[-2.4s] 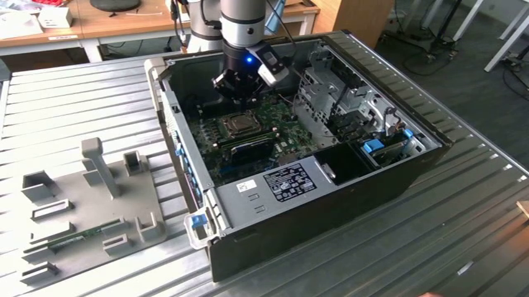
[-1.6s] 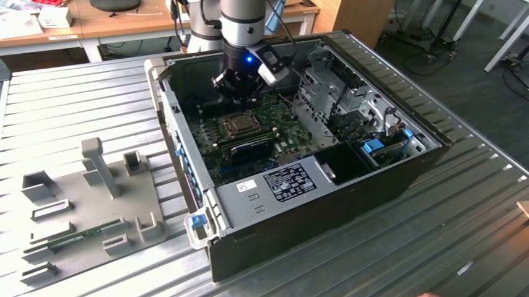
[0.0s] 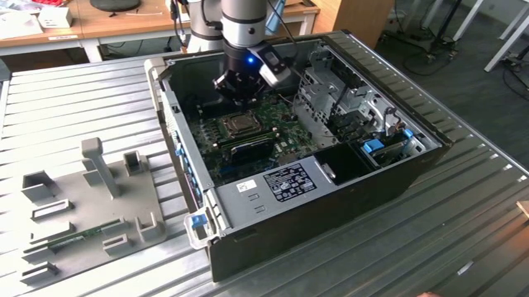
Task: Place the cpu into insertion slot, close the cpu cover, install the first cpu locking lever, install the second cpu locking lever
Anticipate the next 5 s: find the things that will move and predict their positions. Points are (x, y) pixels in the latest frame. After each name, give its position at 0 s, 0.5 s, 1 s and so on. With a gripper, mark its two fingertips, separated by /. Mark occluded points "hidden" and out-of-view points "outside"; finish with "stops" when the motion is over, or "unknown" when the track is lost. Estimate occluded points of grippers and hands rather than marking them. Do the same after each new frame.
gripper: (244, 110)/(244, 110) (246, 112)/(245, 112) (247, 115)/(247, 115) (249, 117)/(249, 117) (249, 118)/(249, 118) (249, 118)/(249, 119) stops

